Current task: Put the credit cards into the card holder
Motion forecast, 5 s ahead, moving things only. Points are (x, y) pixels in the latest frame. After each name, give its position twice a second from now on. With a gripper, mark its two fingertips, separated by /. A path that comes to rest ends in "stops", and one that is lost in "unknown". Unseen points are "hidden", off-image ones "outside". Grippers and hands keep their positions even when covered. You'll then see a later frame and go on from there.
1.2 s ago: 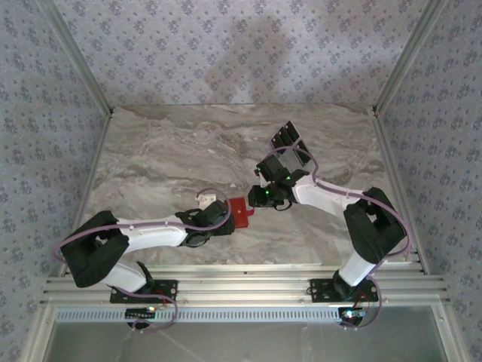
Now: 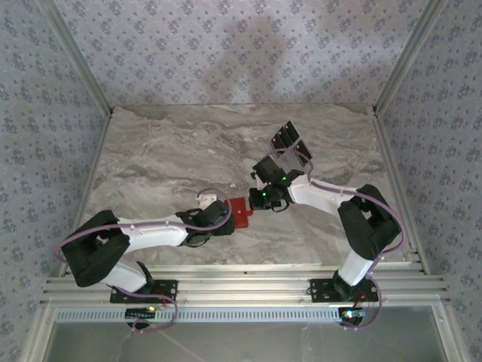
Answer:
robot's left gripper: (202, 222)/(228, 221) (202, 222)/(228, 221) (202, 222)/(228, 221) (202, 222)/(228, 221) (202, 222)/(228, 221) (202, 222)/(228, 221) (202, 222)/(228, 221) (202, 222)/(228, 221) (202, 222)/(228, 221) (201, 222)/(227, 220) (190, 206)/(217, 202)
robot's right gripper: (252, 206)/(253, 206) (242, 207)/(243, 207) (240, 208)/(240, 208) (239, 209)/(239, 209) (237, 209)/(237, 209) (237, 209)/(237, 209) (238, 210)/(238, 210) (240, 212)/(240, 212) (240, 214)/(240, 214) (237, 212)/(243, 210) (230, 195)/(247, 192)

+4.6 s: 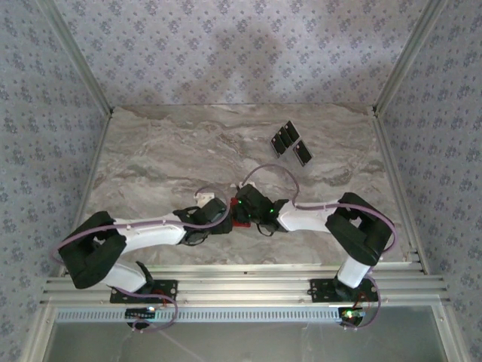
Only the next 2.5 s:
robot's left gripper: (199, 221)/(225, 219) (182, 196)/(209, 191) (126, 182)/(154, 176) (134, 180)/(161, 178) (136, 174)/(161, 171) (136, 174)/(162, 171)
robot's right gripper: (236, 211)/(245, 209) (236, 185)/(257, 182) (335, 164)/(363, 174) (336, 182)/(362, 189) (324, 174)/(349, 177) (323, 173)/(348, 176)

